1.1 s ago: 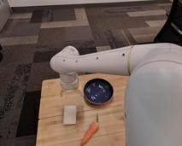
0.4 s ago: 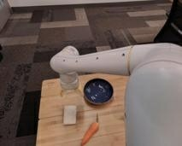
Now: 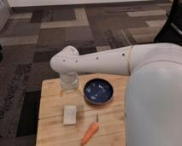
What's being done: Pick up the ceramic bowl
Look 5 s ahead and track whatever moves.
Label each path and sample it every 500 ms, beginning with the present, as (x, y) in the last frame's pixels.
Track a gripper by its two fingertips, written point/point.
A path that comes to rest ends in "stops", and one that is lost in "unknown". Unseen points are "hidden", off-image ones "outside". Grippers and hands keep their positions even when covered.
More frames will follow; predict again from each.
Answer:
robot's right gripper: (64, 95)/(82, 93) (64, 95)/(82, 93) (64, 95)/(82, 93) (64, 95)/(82, 93) (64, 95)/(82, 93) (64, 95)/(82, 93) (64, 95)/(82, 93) (67, 94)/(84, 92) (70, 92)/(87, 90) (77, 94)/(93, 92) (81, 97)/(97, 95)

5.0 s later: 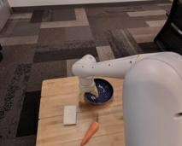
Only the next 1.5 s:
dark blue ceramic bowl: (98, 91) (100, 91) (101, 92) (101, 85)
robot's right gripper: (81, 97)/(97, 95) (85, 97)/(95, 95) (87, 93)/(88, 92) (87, 82)/(89, 81)

